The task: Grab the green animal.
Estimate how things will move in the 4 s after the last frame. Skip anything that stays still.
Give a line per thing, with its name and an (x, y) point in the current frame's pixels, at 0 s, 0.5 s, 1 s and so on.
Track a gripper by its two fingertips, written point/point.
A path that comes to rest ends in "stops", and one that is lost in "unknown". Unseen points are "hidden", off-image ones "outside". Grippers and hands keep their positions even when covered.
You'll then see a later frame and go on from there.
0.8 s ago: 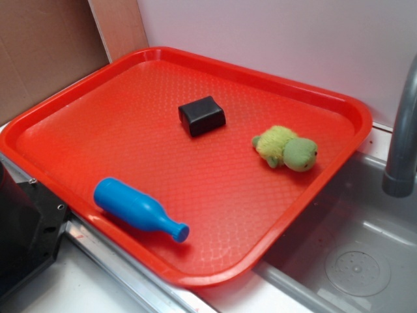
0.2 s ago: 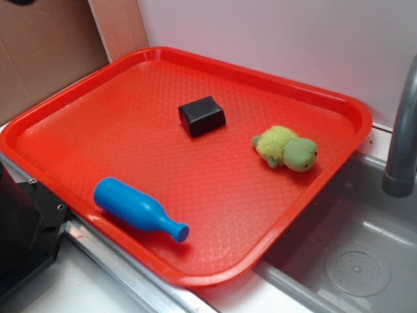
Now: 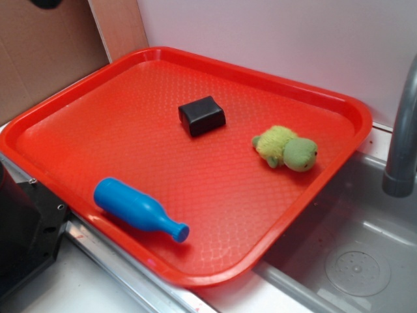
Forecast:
green plush turtle: (285, 149) (285, 149) (285, 149) (285, 149) (285, 150) (272, 142) (213, 102) (154, 61) (95, 21)
robot's right gripper: outside/(52, 2) outside/(117, 20) (195, 25)/(183, 57) (258, 68)/(238, 100) (296, 115)/(271, 148) (309, 146)/(287, 176) (295, 144)/(281, 165) (218, 62)/(219, 80) (121, 30)/(140, 39)

